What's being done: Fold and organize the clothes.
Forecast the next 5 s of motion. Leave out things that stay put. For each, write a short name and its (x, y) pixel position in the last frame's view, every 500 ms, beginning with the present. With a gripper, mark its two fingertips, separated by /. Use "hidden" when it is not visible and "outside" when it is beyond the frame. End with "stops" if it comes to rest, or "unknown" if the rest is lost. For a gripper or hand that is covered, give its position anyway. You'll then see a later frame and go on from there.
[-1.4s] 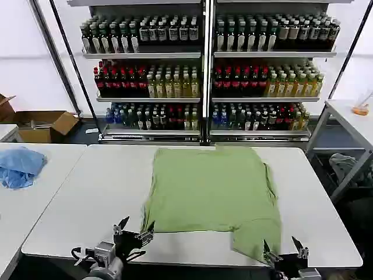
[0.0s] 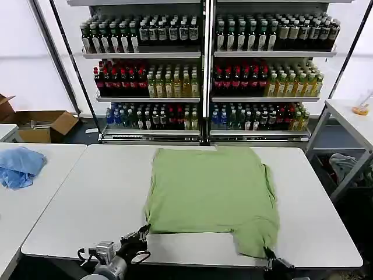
green polo shirt: (213, 195) (210, 189) (206, 184) (203, 178) (204, 178) (204, 178) (204, 178) (204, 178) (204, 182) (204, 192) (202, 203)
robot's left gripper: (149, 226)/(150, 226) (141, 212)/(141, 212) (137, 200)/(138, 200) (142, 190)/(142, 190) (138, 183)/(155, 184) (135, 186)/(153, 188) (145, 194)/(146, 194) (146, 196)/(147, 196) (147, 199)/(148, 199) (144, 213)/(145, 213) (125, 228)/(145, 230)
robot's right gripper: (265, 236)/(265, 236) (270, 211)/(270, 211) (260, 185)/(260, 185) (253, 172)/(253, 172) (238, 177)/(257, 171) (242, 185)/(260, 179) (260, 196)/(260, 196) (258, 203)/(258, 203) (258, 209)/(258, 209) (258, 224)/(258, 224) (252, 225)/(274, 220)

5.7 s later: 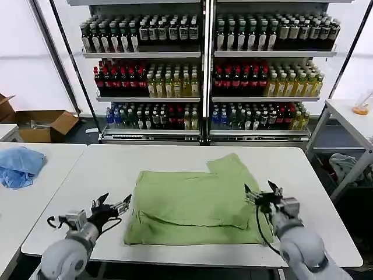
green polo shirt: (202, 206) (202, 206) (202, 206) (202, 206) (201, 205) (201, 204) (200, 205) (200, 211) (199, 215) stops
robot's left gripper: (111, 194)/(131, 195) (122, 174)/(139, 175) (132, 173)/(148, 174) (146, 173)/(148, 174) (148, 173)/(149, 174) (144, 169)/(146, 169) (144, 170)/(145, 170) (143, 186)/(144, 186) (135, 193)/(152, 196) (134, 192)/(152, 195) (140, 204)/(148, 205)
robot's right gripper: (240, 174)/(260, 172) (227, 154)/(243, 153) (229, 156)/(246, 155) (237, 160)/(237, 160) (236, 161)/(236, 161) (240, 152)/(240, 152) (246, 157)/(246, 157) (253, 178)/(253, 178) (244, 191)/(263, 190) (246, 190)/(267, 189) (247, 194)/(268, 193)

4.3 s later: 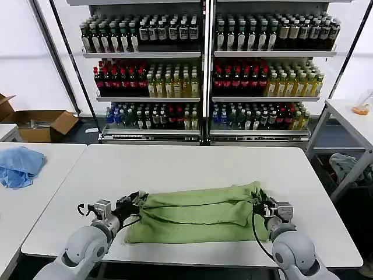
green polo shirt: (199, 216) (199, 216) (199, 216) (198, 215) (170, 213) (117, 207) (133, 205) (138, 208) (142, 211) stops
robot's left gripper: (135, 193)/(153, 196) (134, 200)/(153, 202) (142, 208)/(142, 208) (142, 208)/(143, 208) (110, 199)/(111, 199) (58, 173)/(59, 173) (114, 165)/(114, 165) (154, 183)/(171, 183) (164, 194)/(181, 197) (133, 187)/(151, 189) (107, 191)/(125, 189)
robot's right gripper: (245, 191)/(265, 190) (247, 193)/(268, 192) (247, 196)/(268, 195) (248, 196)/(269, 195) (249, 193)/(270, 192) (248, 194)/(269, 193) (251, 195)/(272, 194) stops

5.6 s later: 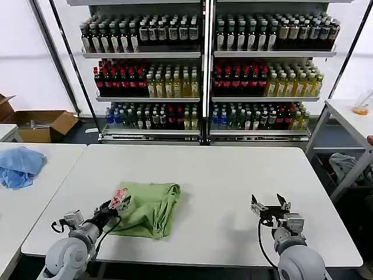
green polo shirt: (142, 211) (142, 211) (143, 210) (129, 204) (72, 185) (82, 186) (126, 189) (143, 188) stops
robot's left gripper: (114, 200)/(130, 197) (125, 198)/(125, 198) (124, 200)/(124, 199) (115, 190)/(115, 190) (51, 159)/(51, 159) (106, 177)/(107, 177) (157, 186)/(166, 189) (168, 167)/(185, 171) (117, 160)/(136, 160) (79, 172)/(101, 171) (71, 176)/(93, 174)
robot's right gripper: (252, 193)/(273, 192) (253, 194)/(274, 193) (253, 194)/(274, 193) (253, 192)/(274, 191) (250, 190)/(271, 189) (252, 192)/(273, 192) (253, 193)/(275, 192) (243, 186)/(264, 185) (201, 178)/(219, 177) (168, 188)/(186, 188) (168, 192)/(168, 192)

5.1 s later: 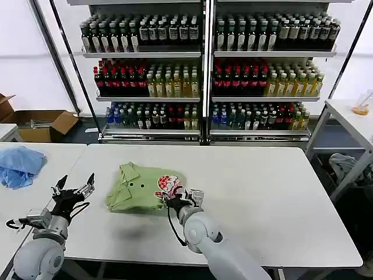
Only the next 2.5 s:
green polo shirt: (145, 188) (150, 190) (178, 187) (196, 185) stops
robot's left gripper: (71, 176)/(93, 174) (72, 177)/(94, 175) (74, 178)/(96, 176) (79, 177)/(100, 176) (84, 178)/(106, 177) (89, 179)/(111, 179)
robot's right gripper: (168, 193)/(168, 193) (177, 190)/(177, 190) (205, 182)/(205, 182) (219, 179)/(236, 177) (231, 167)/(250, 163) (237, 174)/(258, 171)

